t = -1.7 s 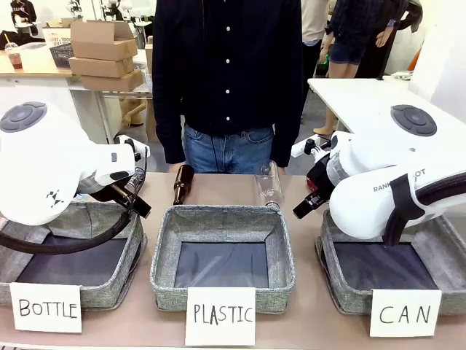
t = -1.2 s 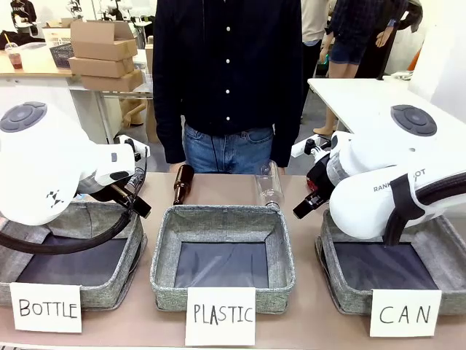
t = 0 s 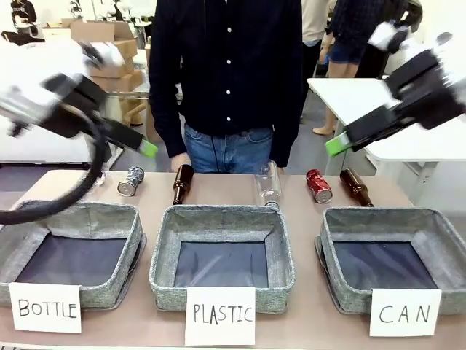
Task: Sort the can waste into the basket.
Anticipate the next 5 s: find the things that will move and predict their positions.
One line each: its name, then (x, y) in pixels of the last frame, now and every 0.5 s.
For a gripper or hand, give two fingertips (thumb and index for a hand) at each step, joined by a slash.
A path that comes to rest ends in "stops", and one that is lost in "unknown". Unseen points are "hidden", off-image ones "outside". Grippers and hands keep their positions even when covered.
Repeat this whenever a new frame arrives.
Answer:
brown glass bottle: (183, 184) (188, 180) (197, 143) (209, 16) (155, 73) (106, 187) (76, 256) stops
large clear plastic bottle: (269, 185) (269, 185) (269, 185) (269, 185) (269, 185) (269, 185) (269, 185) (269, 185) (269, 186) (270, 186) (258, 133)
hand on the left: (191, 171)/(178, 179) (198, 174)/(179, 180) (208, 142)/(189, 146) (222, 17)/(210, 18) (177, 79)/(144, 69) (125, 166)/(88, 166) (108, 210)/(75, 216) (146, 189)/(129, 197) (172, 176)/(165, 185) (180, 176)/(175, 185) (184, 176)/(179, 185)
hand on the right: (273, 179)/(278, 187) (273, 179)/(278, 187) (272, 179)/(277, 187) (272, 179)/(277, 187) (272, 179)/(277, 187) (273, 177)/(278, 185) (270, 175)/(276, 184) (264, 174)/(269, 183) (258, 175)/(267, 182) (253, 179)/(273, 181) (242, 127)/(263, 128)
robot's left gripper: (152, 157)/(126, 146) (46, 80)/(59, 99) (35, 80)/(51, 104) (27, 76)/(46, 102) stops
robot's right gripper: (348, 147)/(325, 151) (425, 133)/(436, 91) (432, 129)/(443, 81) (421, 130)/(417, 88) (396, 123)/(362, 112) (398, 134)/(362, 128) (347, 155)/(319, 159) (340, 177)/(315, 180) (332, 182)/(308, 184) (326, 184)/(306, 185) (317, 186)/(313, 186)

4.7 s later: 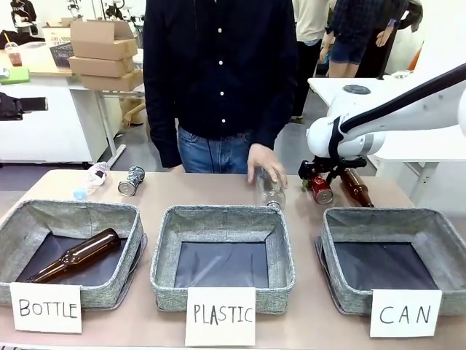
large clear plastic bottle: (270, 187) (250, 98) (231, 9) (214, 148) (212, 252) (219, 260) stops
crushed red can: (319, 186) (321, 185) (323, 184) (385, 169) (428, 196) (425, 217) (398, 244) (383, 261) stops
small water bottle with blue cap: (92, 181) (92, 181) (92, 181) (92, 181) (92, 181) (92, 181) (92, 181) (92, 181) (92, 181) (92, 181) (118, 151)
hand on the left: (183, 176)/(178, 185) (184, 176)/(179, 185) (185, 176)/(179, 185) (180, 176)/(174, 186) (177, 175)/(171, 184) (176, 175)/(170, 184) (174, 176)/(168, 185) (179, 171)/(173, 180) (187, 164)/(182, 172) (149, 171)/(133, 174) (133, 150)/(108, 146)
hand on the right: (250, 181)/(275, 181) (236, 92)/(255, 92) (221, 3)/(234, 4) (211, 136)/(232, 147) (206, 228)/(218, 255) (233, 186)/(239, 202) (257, 166)/(263, 172) (260, 174)/(266, 180) stops
robot's right gripper: (324, 184)/(307, 185) (322, 185)/(308, 186) (323, 180)/(309, 181) (374, 156)/(358, 155) (429, 196)/(413, 196) (408, 218)/(394, 220) (415, 210)/(391, 213) (417, 208)/(391, 211) (400, 197)/(380, 189) (400, 144)/(411, 103) (401, 134)/(419, 89)

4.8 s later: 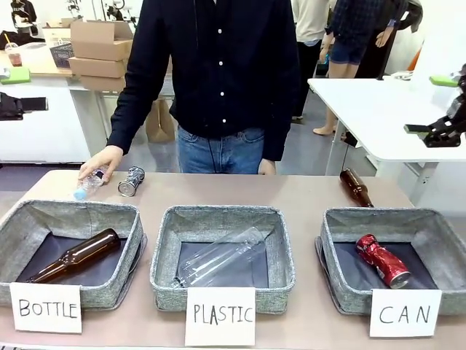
small water bottle with blue cap: (92, 182) (158, 104) (203, 4) (195, 103) (187, 203) (183, 262) stops
brown glass bottle: (356, 187) (356, 187) (356, 187) (356, 187) (356, 187) (356, 187) (356, 187) (356, 187) (356, 187) (339, 180) (311, 167)
hand on the left: (106, 180)/(80, 179) (173, 106)/(151, 97) (211, 4)/(204, 2) (208, 95)/(195, 101) (204, 185)/(187, 200) (202, 214)/(185, 232) (185, 186)/(175, 197) (181, 175)/(173, 184) (182, 175)/(175, 184) (185, 175)/(178, 184) (188, 175)/(181, 184)
hand on the right: (259, 174)/(266, 182) (258, 175)/(265, 183) (258, 175)/(265, 183) (262, 174)/(268, 181) (266, 174)/(272, 180) (266, 174)/(272, 179) (258, 174)/(265, 179) (258, 174)/(264, 179) (258, 174)/(265, 179) (263, 168)/(273, 174) (272, 159)/(286, 165)
robot's left gripper: (29, 77)/(46, 102) (29, 77)/(46, 102) (29, 77)/(46, 102) (29, 77)/(46, 102) (29, 77)/(46, 102) (58, 83)/(65, 105) (105, 122)/(89, 132) (106, 121)/(89, 131) (131, 153)/(111, 162) (147, 171)/(124, 177) (150, 178)/(126, 181)
robot's right gripper: (407, 127)/(431, 82) (401, 137)/(417, 93) stops

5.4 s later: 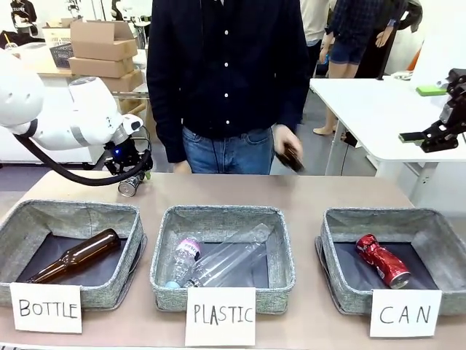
crushed dark Pepsi can: (131, 182) (131, 180) (125, 167) (66, 153) (31, 164) (99, 180) (218, 200) (336, 219) (378, 237) (368, 254) (359, 271)
brown glass bottle: (289, 157) (257, 88) (232, 32) stops
hand on the right: (280, 152)/(297, 158) (257, 84)/(259, 98) (239, 30)/(228, 50) stops
robot's left gripper: (142, 181)/(139, 181) (147, 180)/(132, 182) (144, 168)/(129, 171) (93, 127)/(80, 134) (58, 159)/(51, 165) (118, 153)/(111, 154) (297, 173)/(290, 163) (409, 230)/(402, 211) (412, 227)/(404, 208) (410, 211)/(397, 185) (410, 216)/(397, 188)
robot's right gripper: (402, 137)/(419, 93) (402, 137)/(419, 93) (402, 137)/(419, 93) (403, 137)/(419, 93) (403, 137)/(419, 93) (435, 126)/(449, 83) outside outside outside stops

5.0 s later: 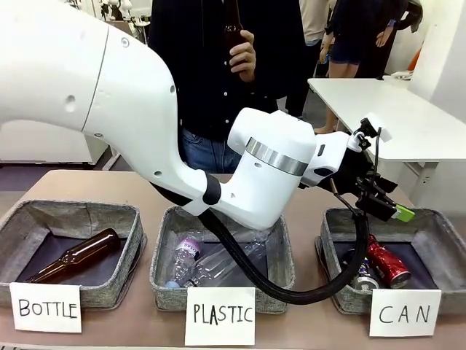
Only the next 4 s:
brown glass bottle: (234, 33) (234, 32) (233, 30) (229, 28) (223, 27) (194, 55) (126, 192) (94, 263) (95, 262)
hand on the left: outside outside (212, 151)/(208, 162) (220, 81)/(221, 90) (224, 26)/(226, 30) (200, 55)/(187, 53) (133, 193)/(103, 188) (121, 221)/(97, 213) (146, 147)/(129, 142)
hand on the right: (242, 31)/(230, 52) (241, 30)/(229, 50) (240, 28)/(229, 48) (241, 33)/(233, 52) (248, 64)/(245, 81) (270, 174)/(277, 181) (267, 173)/(272, 176) stops
robot's left gripper: (410, 216)/(397, 188) (383, 195)/(369, 171) (223, 184)/(208, 174) (139, 119)/(133, 138) (75, 92)/(82, 125) (58, 98)/(68, 130) (56, 94)/(66, 126) stops
robot's right gripper: outside outside outside outside/(465, 118) (389, 145)/(384, 106) (370, 144)/(368, 101) stops

